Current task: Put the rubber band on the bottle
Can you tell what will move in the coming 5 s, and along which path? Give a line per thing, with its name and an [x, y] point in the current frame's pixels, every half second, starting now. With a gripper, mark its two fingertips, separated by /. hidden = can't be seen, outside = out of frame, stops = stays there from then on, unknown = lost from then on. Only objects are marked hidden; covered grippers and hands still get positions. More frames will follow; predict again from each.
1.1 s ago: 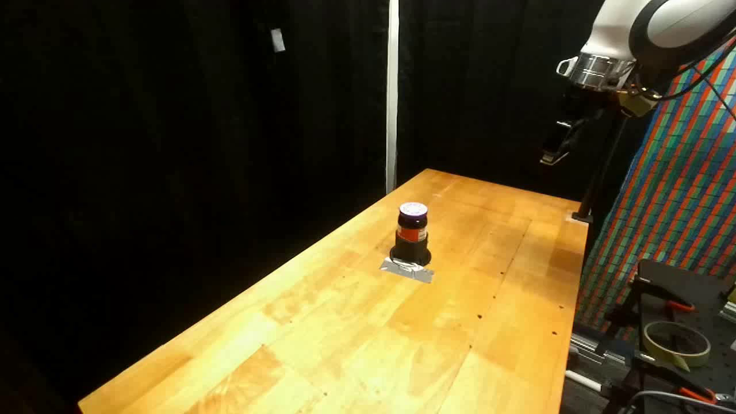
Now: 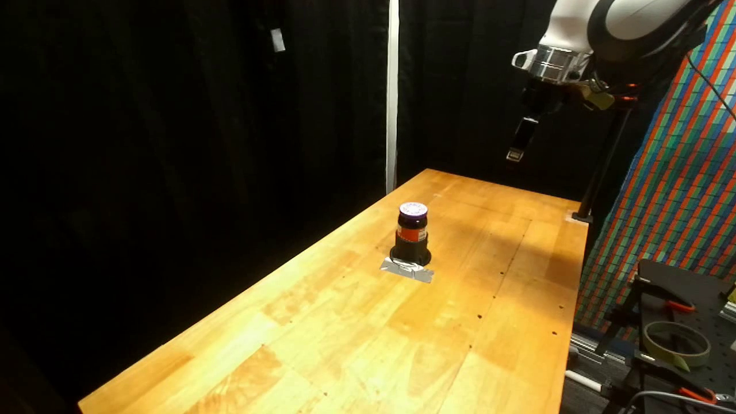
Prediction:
thin rubber band: [515, 155] [460, 174] [428, 189] [405, 189] [398, 197] [391, 204] [401, 208] [406, 209] [408, 212] [410, 214] [413, 217]
gripper: [516, 154]/[510, 167] [464, 171]/[458, 181] [433, 187]/[425, 197] [409, 187]/[401, 194] [404, 192]/[396, 197] [399, 203]/[387, 211] [409, 204]/[396, 215] [415, 206]/[403, 217] [413, 213]/[405, 223] [415, 211]/[408, 222] [426, 210]/[421, 222]

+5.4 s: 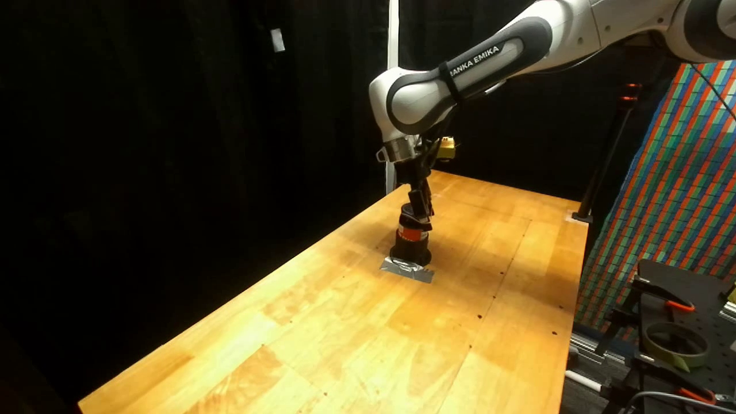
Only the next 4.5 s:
gripper: [431, 215]/[429, 229] [425, 214]/[425, 233] [429, 215]/[429, 236] [435, 215]/[434, 229] [434, 219]/[433, 222] [431, 212]/[430, 216] [432, 210]/[431, 215] [441, 210]/[442, 214] [451, 205]/[452, 209] [451, 196]/[452, 205]

